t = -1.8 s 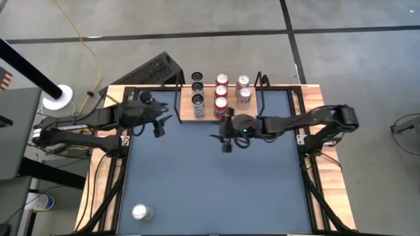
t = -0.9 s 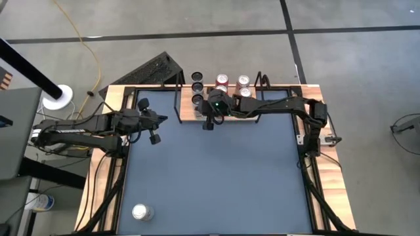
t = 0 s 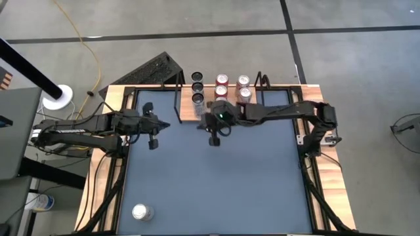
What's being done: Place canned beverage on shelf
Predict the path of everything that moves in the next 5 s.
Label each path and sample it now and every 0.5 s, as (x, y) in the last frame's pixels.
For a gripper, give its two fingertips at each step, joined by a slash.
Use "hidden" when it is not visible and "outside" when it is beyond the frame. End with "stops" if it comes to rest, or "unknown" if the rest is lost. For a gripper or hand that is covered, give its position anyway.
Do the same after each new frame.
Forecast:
silver beverage can: (143, 212) (143, 212) (143, 212) (143, 212) (143, 212) (143, 212) (143, 212) (150, 208) (177, 181) (208, 154) (221, 145)
robot's left gripper: (170, 123)/(170, 124) (160, 171)/(160, 171) (138, 211)/(138, 211) (137, 218)/(133, 223) (147, 203)/(136, 219) (150, 203)/(139, 220) (151, 204)/(141, 220) (154, 205)/(146, 218) (182, 177)/(175, 189) (214, 146)/(210, 159) (238, 126)/(236, 139)
robot's right gripper: (197, 127)/(197, 127) (205, 161)/(205, 161) (199, 176)/(199, 176) (195, 191)/(195, 191) (197, 196)/(197, 196) (196, 193)/(196, 193) (196, 193)/(196, 193) (205, 199)/(205, 199) (225, 190)/(225, 190) (243, 161)/(243, 161) (251, 149)/(251, 149)

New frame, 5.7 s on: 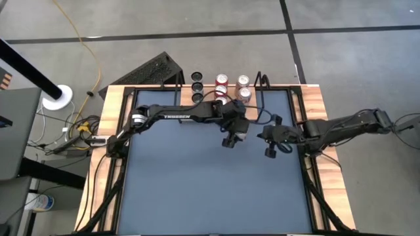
silver beverage can: (240, 132) (236, 136) (233, 139) stops
robot's left gripper: (247, 127)/(243, 139) (242, 130)/(238, 141) (241, 132)/(236, 146) (246, 127)/(240, 141) (215, 103)/(214, 119) (174, 110)/(177, 123) (156, 117)/(157, 129) (165, 125)/(166, 136) stops
robot's right gripper: (257, 136)/(257, 136) (257, 127)/(257, 127) (257, 127)/(257, 127) (256, 127)/(256, 127) (245, 127)/(245, 127) (240, 125)/(240, 125) (239, 125)/(239, 125) (238, 126)/(238, 123) (238, 136)/(240, 123) (234, 140)/(237, 128) (232, 141)/(236, 129)

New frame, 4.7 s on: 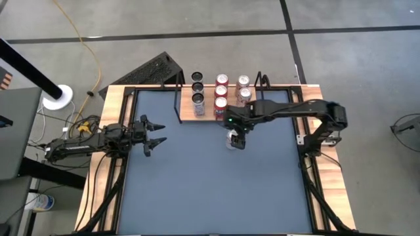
silver beverage can: (233, 139) (233, 140) (232, 140) (233, 136) (241, 120) (246, 111) stops
robot's right gripper: (233, 141)/(235, 128) (233, 142)/(236, 130) (232, 142)/(235, 131) (235, 138)/(236, 128) (243, 122)/(244, 112) (247, 113)/(249, 104) (246, 111)/(247, 101) (246, 111)/(248, 102) (246, 111)/(248, 101) (245, 112)/(248, 99) (243, 107)/(245, 92)

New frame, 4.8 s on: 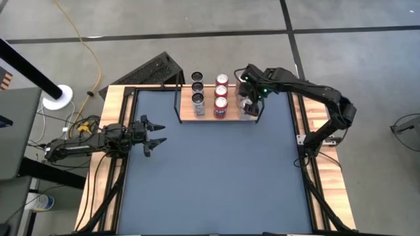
robot's right gripper: (244, 109)/(247, 95) (243, 112)/(246, 97) (248, 137)/(247, 120) (257, 137)/(256, 123) (258, 137)/(258, 136) (259, 130)/(259, 130) stops

